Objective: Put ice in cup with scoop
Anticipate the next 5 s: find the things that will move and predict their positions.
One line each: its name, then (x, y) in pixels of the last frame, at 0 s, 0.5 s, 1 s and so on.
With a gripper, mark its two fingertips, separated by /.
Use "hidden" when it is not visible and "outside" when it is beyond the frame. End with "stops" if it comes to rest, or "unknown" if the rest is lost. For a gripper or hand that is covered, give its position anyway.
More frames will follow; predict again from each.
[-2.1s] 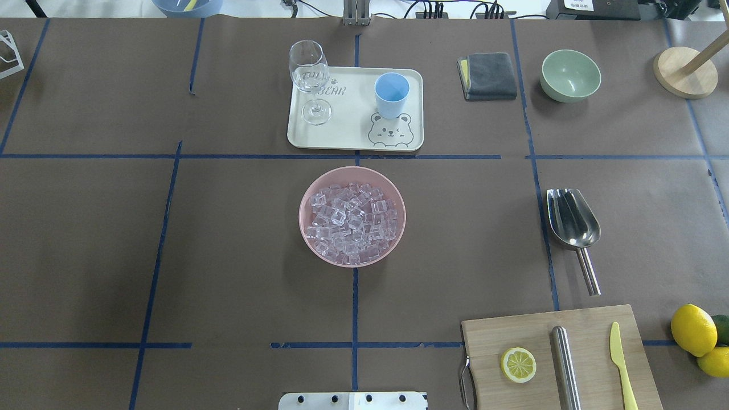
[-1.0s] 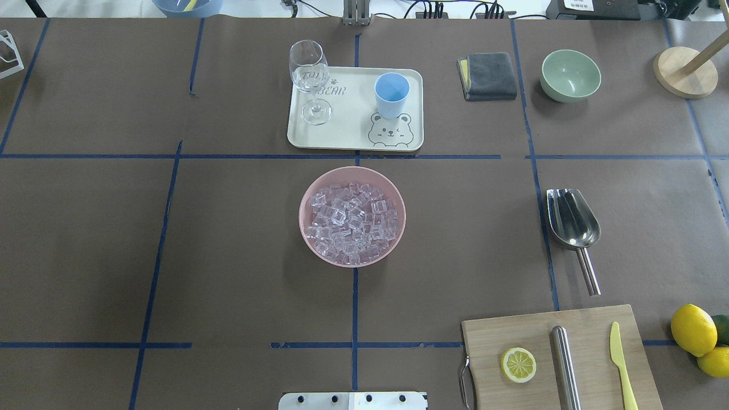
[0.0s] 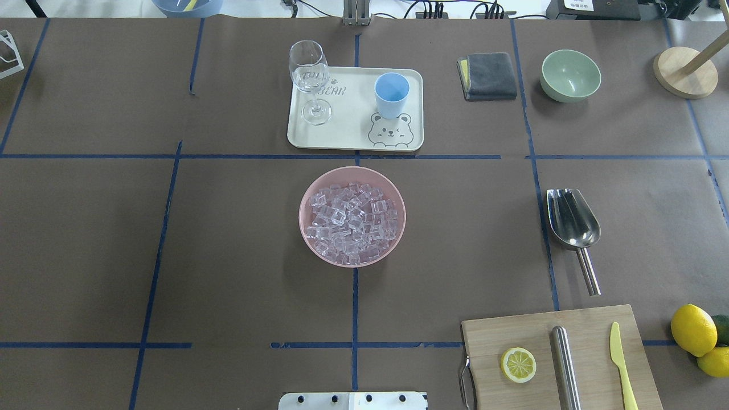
metal scoop: (574, 232) (574, 232) (574, 232) (574, 232) (574, 232) (574, 232) (574, 232) (574, 232) (573, 232) (572, 232) (547, 227)
robot's left gripper: outside (21, 99)/(44, 127) (133, 136)/(143, 170) (225, 172)/(233, 209) (284, 209)/(289, 247) (298, 215)/(303, 254) stops
robot's right gripper: outside outside outside (697, 148)/outside (641, 167)/(679, 158) (610, 200)/(652, 196) (576, 237)/(621, 237) (557, 270)/(600, 267) (563, 281)/(597, 278) (576, 281)/(586, 280) (568, 283)/(578, 281)

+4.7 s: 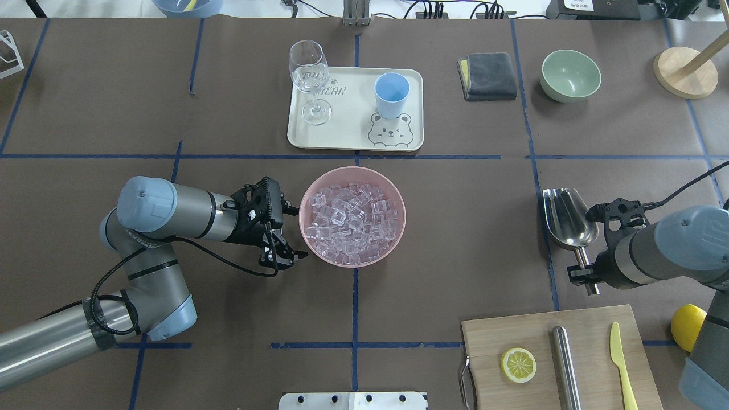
metal scoop: (572, 232) (533, 224) (487, 213) (451, 206) (430, 214) (406, 233) (388, 243) hidden hidden hidden hidden
robot's right gripper: (574, 281)/(584, 280) (562, 282)/(572, 279) (523, 261)/(531, 254) (494, 244)/(501, 235) (482, 253)/(489, 243) (463, 259)/(469, 248) (450, 269)/(455, 258) (441, 270)/(447, 259) (424, 266)/(429, 255) (417, 267)/(422, 256) (415, 267)/(419, 257)

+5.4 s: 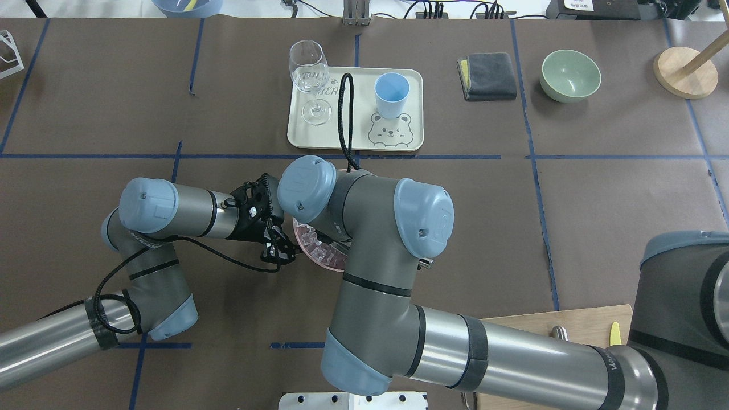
metal scoop: (362, 246) (366, 247) (372, 234) (382, 216) (400, 163) (417, 108) (430, 78) (439, 75) (446, 74) (452, 73) (454, 71)
robot's right gripper: (420, 267)/(424, 257) (425, 267)/(429, 257) (427, 266)/(431, 257) (433, 254)/(438, 244) (469, 214)/(476, 204) (478, 147)/(484, 138) (481, 115)/(487, 106) (487, 104)/(492, 95) (497, 99)/(502, 90) (504, 92)/(509, 82) (505, 90)/(510, 80)

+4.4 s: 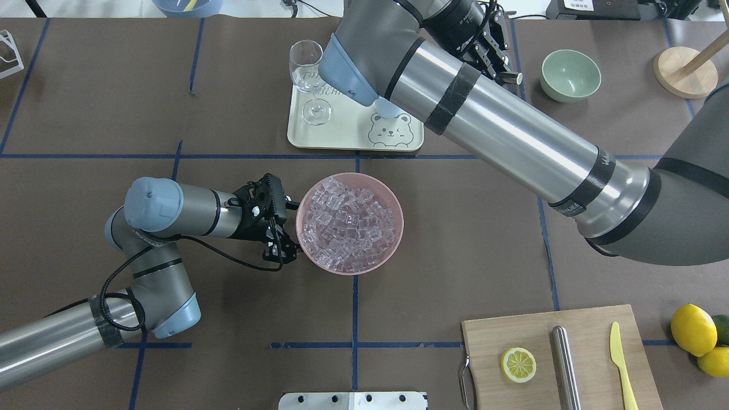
metal scoop: (452, 73) (453, 71) (454, 69) hidden hidden hidden (603, 187) (589, 210) (574, 235) stops
robot's right gripper: (503, 92)/(508, 83) (505, 90)/(510, 81) (506, 89)/(511, 79) (512, 74)/(519, 65) (550, 97)/(561, 92) (614, 185)/(626, 182) (616, 246)/(627, 244) (588, 282)/(599, 281) (578, 292)/(588, 291) (566, 291)/(593, 288) (555, 263)/(602, 260)

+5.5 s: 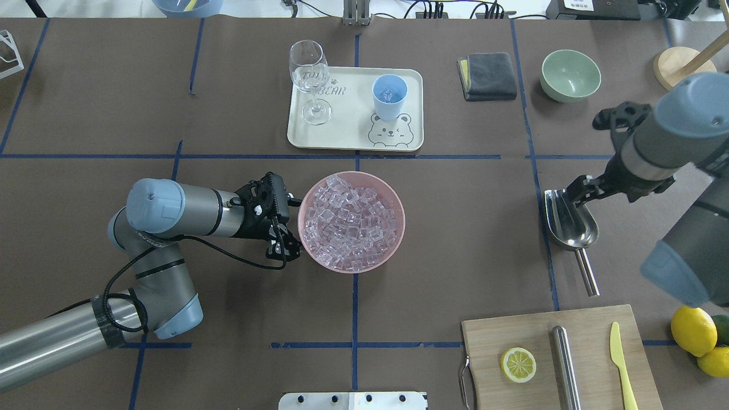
robot's left gripper: (300, 206)/(308, 245) (299, 206)/(306, 244) (291, 193)/(300, 231) (248, 155)/(260, 191) (157, 101)/(180, 132) outside/(40, 64) outside outside outside outside outside
robot's right gripper: (594, 189)/(643, 182) (715, 161)/outside outside outside outside outside stops

